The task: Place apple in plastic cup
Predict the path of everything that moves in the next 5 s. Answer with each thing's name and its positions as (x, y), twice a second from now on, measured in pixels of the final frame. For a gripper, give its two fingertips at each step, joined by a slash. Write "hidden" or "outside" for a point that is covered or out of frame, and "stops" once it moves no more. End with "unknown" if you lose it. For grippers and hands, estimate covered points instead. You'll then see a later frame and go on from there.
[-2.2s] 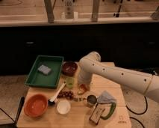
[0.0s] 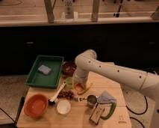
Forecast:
red apple: (79, 87) (77, 84) (75, 81) (73, 79) (72, 78) (72, 77) (72, 76) (72, 76) (70, 78) (70, 81) (70, 81)
robot's right gripper: (77, 90)/(76, 89) (75, 86)/(74, 86) (73, 84)/(72, 84) (71, 82)/(70, 82) (70, 81)/(68, 81) (70, 80)/(69, 80) (71, 80)/(68, 80) (76, 80)/(64, 80) (79, 79)/(62, 79) stops

